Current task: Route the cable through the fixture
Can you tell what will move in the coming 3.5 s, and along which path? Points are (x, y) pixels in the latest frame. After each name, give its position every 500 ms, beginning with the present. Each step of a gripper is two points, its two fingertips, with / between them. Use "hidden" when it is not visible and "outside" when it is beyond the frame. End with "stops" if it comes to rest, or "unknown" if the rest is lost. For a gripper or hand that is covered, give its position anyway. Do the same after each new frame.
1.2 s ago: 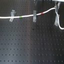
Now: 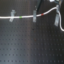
white cable: (38, 16) (38, 15) (38, 13) (38, 15) (37, 16) (37, 16) (36, 16) (34, 16)
robot gripper: (57, 13)/(58, 12) (58, 11)/(59, 10) (59, 8)/(60, 7) (59, 8)/(59, 7) (58, 9)/(58, 8) (56, 10)/(57, 9) (54, 12)/(55, 11) (51, 14)/(52, 12)

